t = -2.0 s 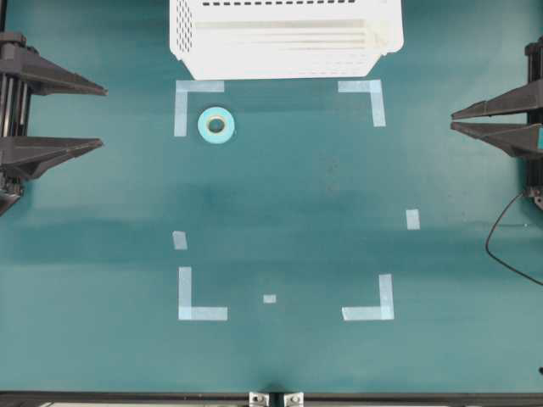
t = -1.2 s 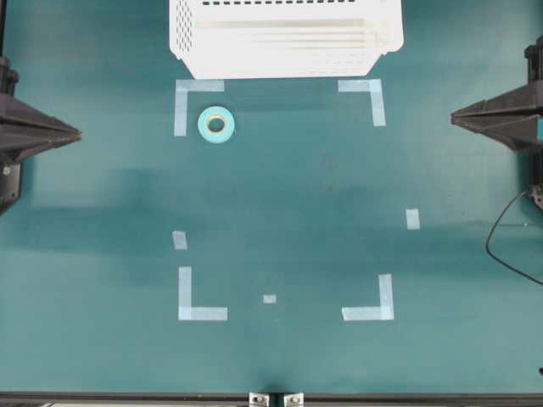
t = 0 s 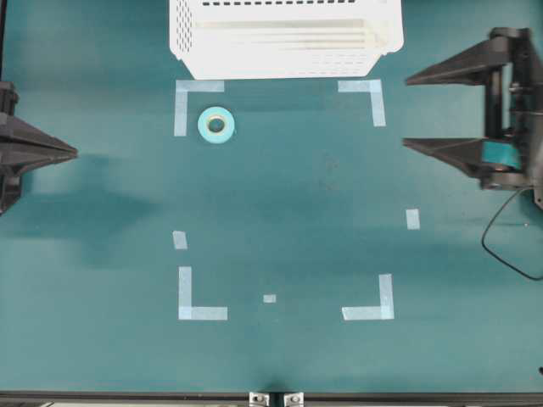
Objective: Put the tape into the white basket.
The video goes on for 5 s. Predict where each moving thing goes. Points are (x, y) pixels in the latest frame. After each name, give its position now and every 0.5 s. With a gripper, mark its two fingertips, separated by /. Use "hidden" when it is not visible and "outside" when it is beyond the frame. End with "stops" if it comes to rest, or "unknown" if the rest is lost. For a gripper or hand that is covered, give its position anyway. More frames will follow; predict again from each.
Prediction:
right gripper: (406, 81)/(402, 142) (352, 85)/(346, 139) (297, 95)/(289, 142) (280, 82)/(264, 124) (270, 79)/(249, 117) (260, 90)/(234, 124) (252, 96)/(226, 127) (248, 91)/(221, 122) (242, 98)/(216, 129) (237, 104)/(212, 136) (235, 107)/(209, 139)

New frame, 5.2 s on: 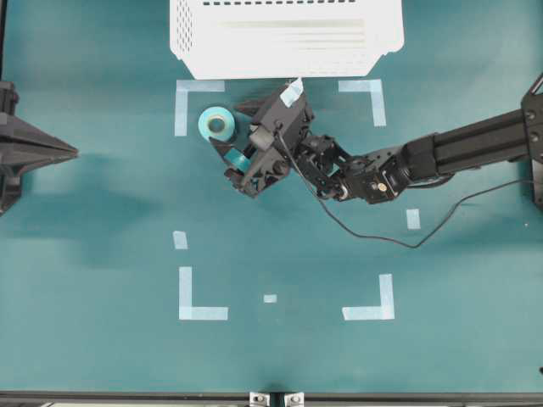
teal tape roll: (216, 125) (216, 125) (216, 125) (216, 124) (216, 124) (215, 118) (210, 102) (223, 76) (240, 48) (276, 8) hidden
right gripper: (234, 107)/(209, 138) (229, 106)/(205, 138) (224, 105)/(199, 137) (220, 104)/(196, 135) (220, 104)/(198, 133) (217, 97)/(195, 129) (210, 78)/(189, 116) (222, 51)/(200, 91) (239, 23)/(218, 63) (274, 0)/(253, 23) outside

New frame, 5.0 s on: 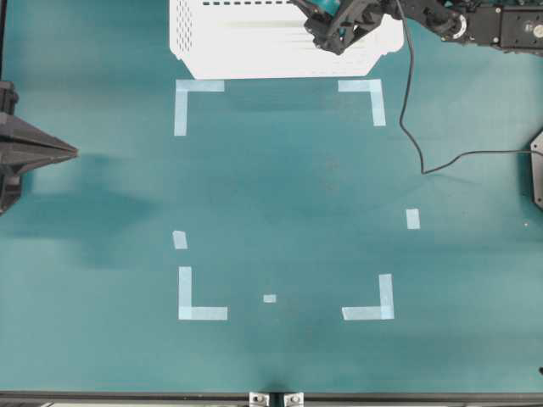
right gripper: outside outside outside (321, 14)/(302, 47) (355, 55)/(344, 111) (387, 85)/(380, 141) (436, 92)/(432, 148) (464, 105)/(463, 159) (464, 122)/(464, 172) (464, 128)/(464, 178) (464, 128)/(464, 178)

